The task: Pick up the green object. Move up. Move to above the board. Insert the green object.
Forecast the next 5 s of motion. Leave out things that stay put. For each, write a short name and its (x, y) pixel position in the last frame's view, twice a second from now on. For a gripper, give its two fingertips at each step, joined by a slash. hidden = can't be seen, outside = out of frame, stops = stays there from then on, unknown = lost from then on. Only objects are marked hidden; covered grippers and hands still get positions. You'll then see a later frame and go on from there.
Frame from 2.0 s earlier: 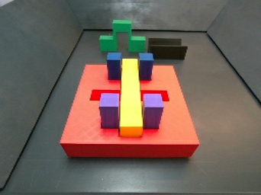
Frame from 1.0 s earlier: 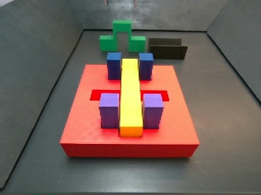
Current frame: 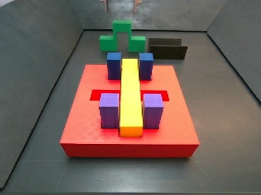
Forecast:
green arch-shaped block: (122, 37) (122, 37) (122, 37) (120, 37) (119, 37) (118, 36) (119, 36) (118, 33) (118, 19) (118, 5) (119, 0)
gripper: (133, 12)/(107, 10) (133, 17)/(108, 15) (134, 24)/(110, 23) (129, 27)/(105, 25) (129, 28)/(105, 26) (123, 27)/(112, 26) (124, 27)/(113, 26) (123, 26)/(112, 25) (126, 22)/(115, 22) outside outside

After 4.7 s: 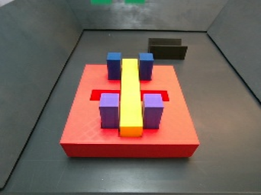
green arch-shaped block: (118, 0) (120, 0) (121, 0) (123, 0) (130, 12) (140, 33) (133, 45) (129, 55) (129, 61) (130, 68) (130, 76)
gripper: outside outside outside outside outside (151, 8)/(126, 9) (150, 36)/(126, 37) (140, 38)/(116, 39) (145, 49)/(123, 50) (139, 52)/(117, 52) (139, 64)/(118, 64)

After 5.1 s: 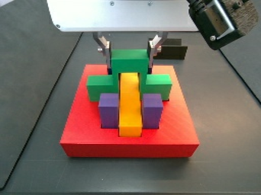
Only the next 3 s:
green arch-shaped block: (130, 77) (132, 76) (132, 76) (132, 77) (129, 77) (129, 82) (131, 92)
gripper: (139, 64)/(118, 64) (142, 63)/(121, 63) (142, 64)/(122, 64) (142, 64)/(122, 64) (137, 65)/(117, 65) (139, 73)/(120, 73) (140, 84)/(122, 84)

